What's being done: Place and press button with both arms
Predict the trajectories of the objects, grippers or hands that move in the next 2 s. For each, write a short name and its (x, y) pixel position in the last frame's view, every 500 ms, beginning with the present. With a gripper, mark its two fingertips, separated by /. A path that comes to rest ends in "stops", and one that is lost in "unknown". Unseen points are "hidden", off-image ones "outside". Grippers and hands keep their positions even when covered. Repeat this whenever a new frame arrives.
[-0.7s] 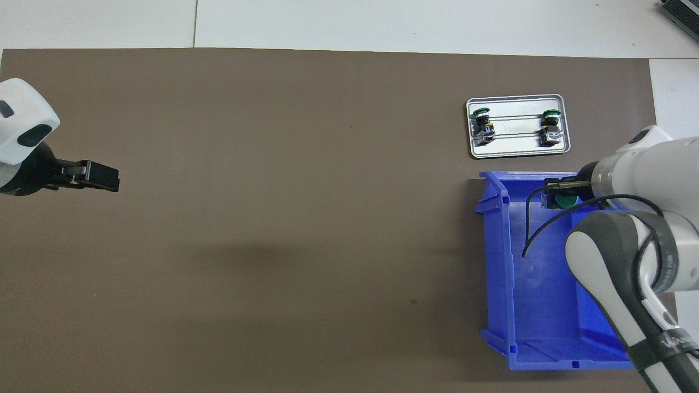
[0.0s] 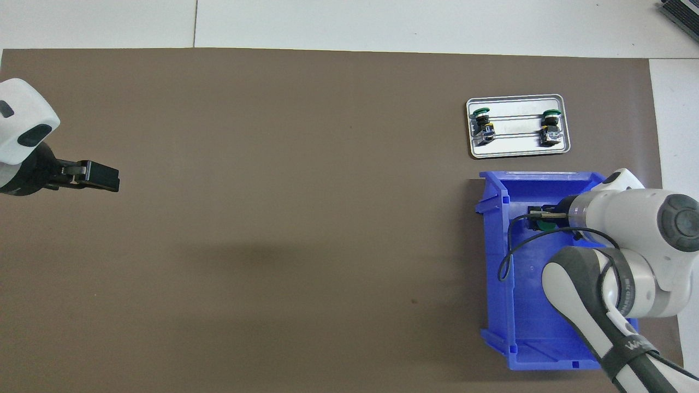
green push button: (544, 218) (537, 235) (534, 246) stops
robot's right gripper: (545, 212)/(531, 211) (559, 210)/(523, 209) (603, 183)/(555, 178) (671, 182)/(612, 173) (669, 180)/(609, 176)

